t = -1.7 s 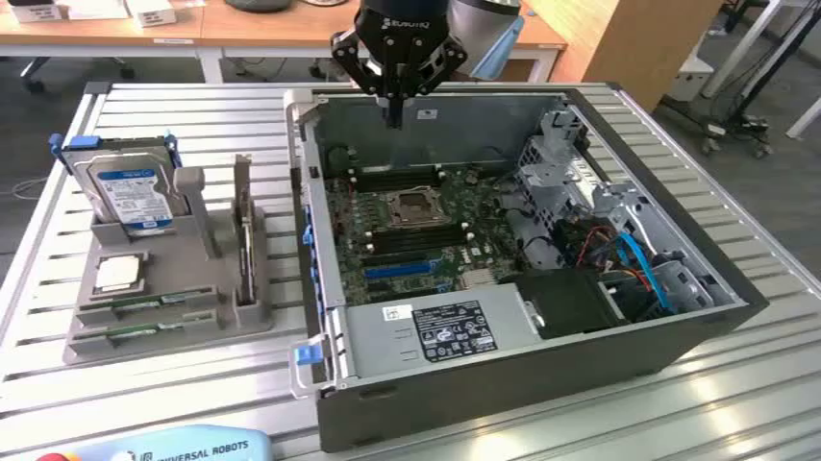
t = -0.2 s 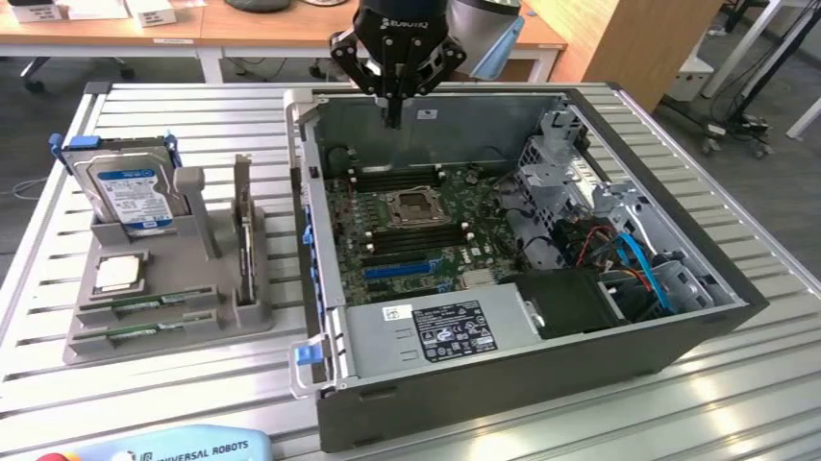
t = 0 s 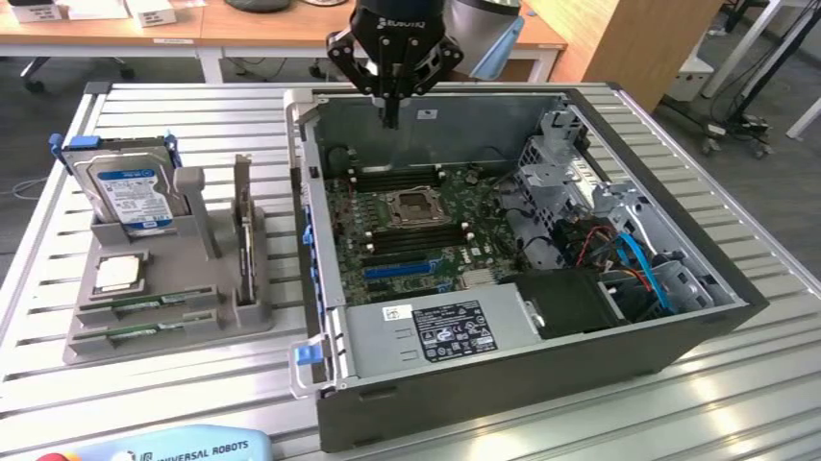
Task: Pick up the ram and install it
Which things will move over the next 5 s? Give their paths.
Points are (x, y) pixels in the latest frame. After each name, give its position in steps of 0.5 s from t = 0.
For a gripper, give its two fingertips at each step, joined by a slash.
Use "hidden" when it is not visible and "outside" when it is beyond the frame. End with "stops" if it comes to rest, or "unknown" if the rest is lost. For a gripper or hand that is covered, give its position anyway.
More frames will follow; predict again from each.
gripper: (388, 123)/(388, 123) (380, 124)/(380, 124) (372, 124)/(371, 124) (362, 124)/(362, 124) (354, 125)/(354, 125) (347, 125)/(347, 125) (340, 126)/(340, 126) (335, 126)/(335, 126) (329, 127)/(329, 127) (323, 127)/(322, 127) (312, 128)/(312, 128)

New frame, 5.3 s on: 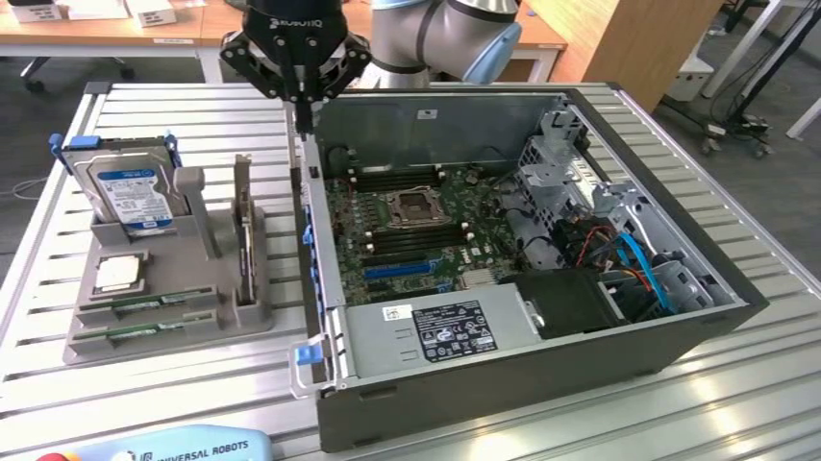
gripper: (305, 128)/(305, 128) (292, 128)/(292, 128) (282, 129)/(281, 129) (270, 130)/(270, 130) (257, 130)/(257, 130) (243, 131)/(242, 131) (226, 132)/(225, 132) (211, 132)/(211, 132) (198, 133)/(197, 133) (184, 133)/(184, 133) (172, 134)/(172, 134)

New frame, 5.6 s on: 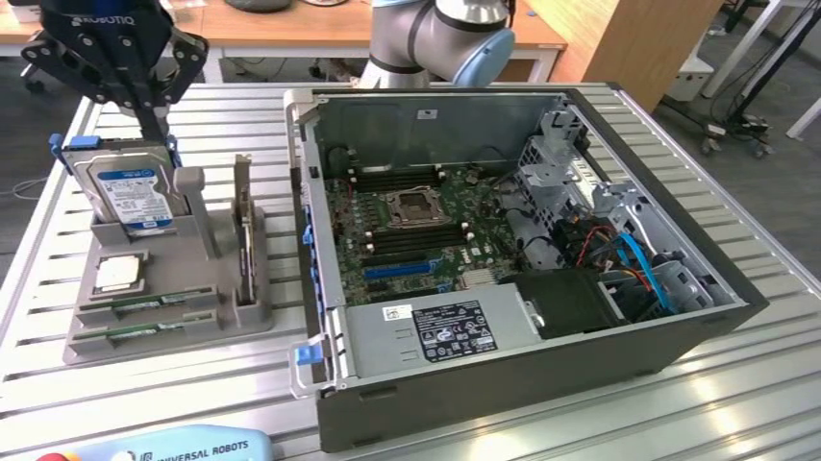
gripper: (158, 135)/(158, 135) (146, 136)/(146, 136) (133, 137)/(132, 137) (123, 138)/(122, 138) (120, 138)/(119, 138) (119, 138)/(119, 138) (119, 141)/(119, 141) (118, 143)/(118, 143) (118, 145)/(117, 145) stops

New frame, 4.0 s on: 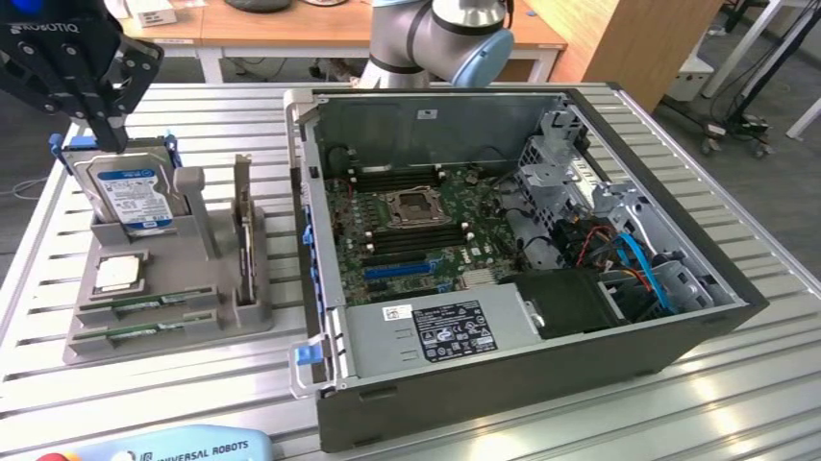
gripper: (118, 145)/(117, 145) (117, 147)/(117, 147) (116, 151)/(115, 151) (115, 154)/(115, 154) (114, 158)/(114, 158) (113, 161)/(112, 161) (112, 164)/(112, 164) (111, 167)/(111, 167) (110, 169)/(110, 169) stops

